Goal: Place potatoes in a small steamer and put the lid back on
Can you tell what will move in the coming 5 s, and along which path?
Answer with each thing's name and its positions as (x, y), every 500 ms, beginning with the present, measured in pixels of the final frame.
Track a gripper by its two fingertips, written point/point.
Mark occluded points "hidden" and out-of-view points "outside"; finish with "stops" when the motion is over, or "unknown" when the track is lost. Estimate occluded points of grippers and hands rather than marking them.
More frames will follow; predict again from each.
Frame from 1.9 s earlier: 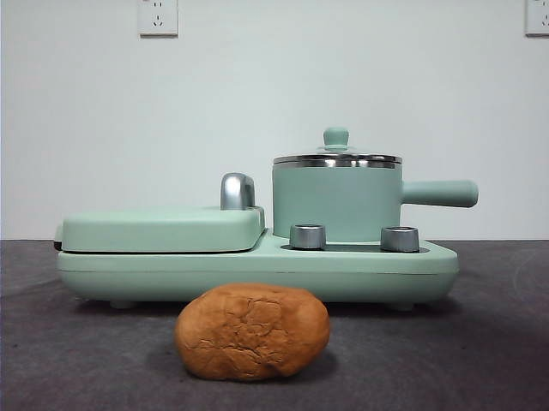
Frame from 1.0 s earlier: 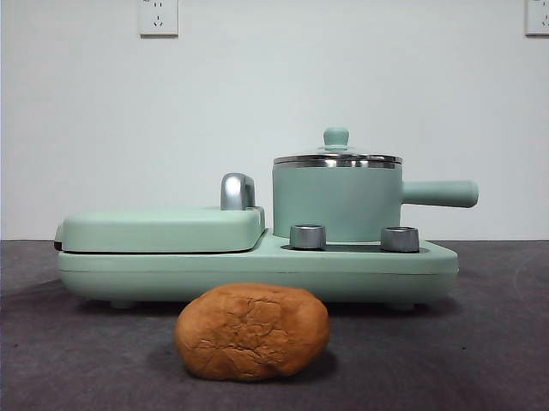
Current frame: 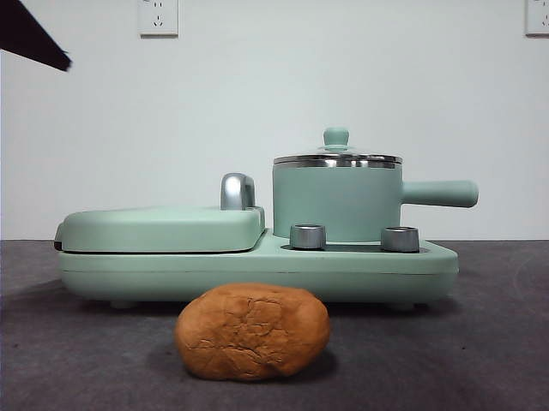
glass lid with green knob: (337, 152) (337, 152) (337, 152) (337, 152) (337, 152) (337, 152) (337, 152) (337, 152) (337, 152) (336, 145) (321, 92)
left gripper: (70, 64)/(67, 67) (137, 46)/(118, 53) (193, 41)/(162, 51) (255, 62)/(221, 71) (324, 82)/(290, 91) (354, 112)/(321, 119) (359, 129)/(327, 134) (354, 139)/(335, 141) (353, 141)/(338, 143) (351, 134)/(337, 136) (336, 75)/(322, 78)

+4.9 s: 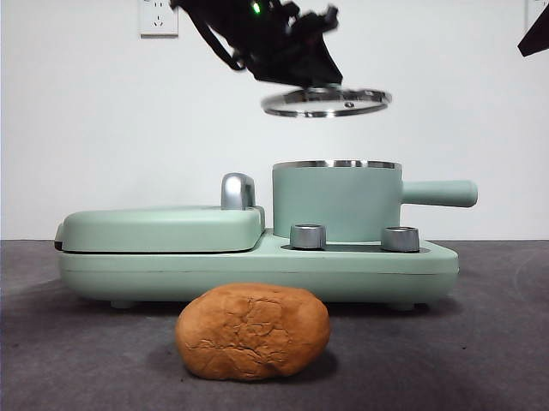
glass lid with green knob: (326, 97) (281, 59) (226, 43) (175, 30) (142, 25) (134, 23) stops
brown potato: (252, 331) (252, 331) (252, 331) (252, 331) (252, 331) (253, 332) (299, 217) (364, 84) (363, 91) (344, 163) hidden
left gripper: (341, 80)/(327, 84) (297, 39)/(282, 43) (238, 18)/(222, 23) (183, 3)/(168, 8) (150, 0)/(136, 2) (142, 0)/(128, 0) stops
right gripper: (520, 49)/(524, 55) (491, 63)/(518, 65) (429, 147)/(451, 146) (362, 227)/(383, 219) (286, 283)/(317, 266) (226, 332)/(260, 313) (276, 210)/(315, 204) (342, 78)/(384, 79) (345, 87)/(378, 86) (325, 163)/(351, 162) (310, 175)/(337, 173)

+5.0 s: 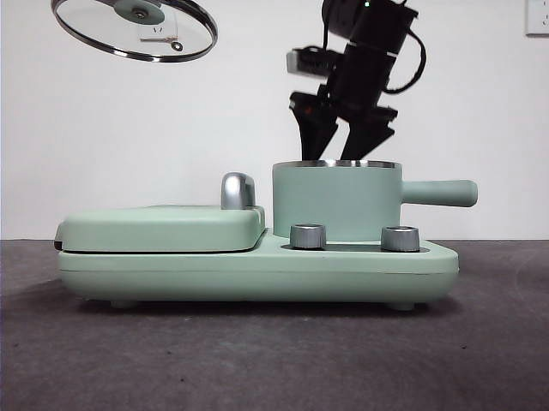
glass lid with green knob: (135, 22) (145, 9) (211, 21) (262, 65) (306, 99) (332, 117) (338, 144) (336, 149) stops
left gripper: (142, 0)/(129, 0) (153, 0)/(139, 0) (221, 2)/(206, 2) (275, 45)/(260, 47) (322, 80)/(307, 83) (346, 101)/(332, 105) (353, 134)/(338, 136) (352, 139)/(337, 142) (354, 141)/(339, 143) (354, 142)/(329, 144) (329, 94)/(299, 106)

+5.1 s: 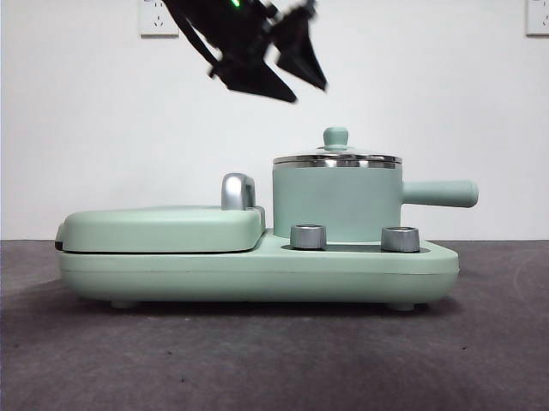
left gripper: (326, 87)/(295, 100) (258, 60)/(229, 81) (180, 61)/(149, 85) (106, 68)/(70, 99) (75, 84)/(41, 115) (56, 99)/(48, 107) outside outside outside outside outside
right gripper: outside outside outside (428, 84)/(468, 101) (424, 107)/(463, 122) (428, 105)/(439, 111) (428, 102)/(434, 107) (427, 100)/(434, 105) (422, 92)/(428, 97) (434, 46)/(440, 51) outside

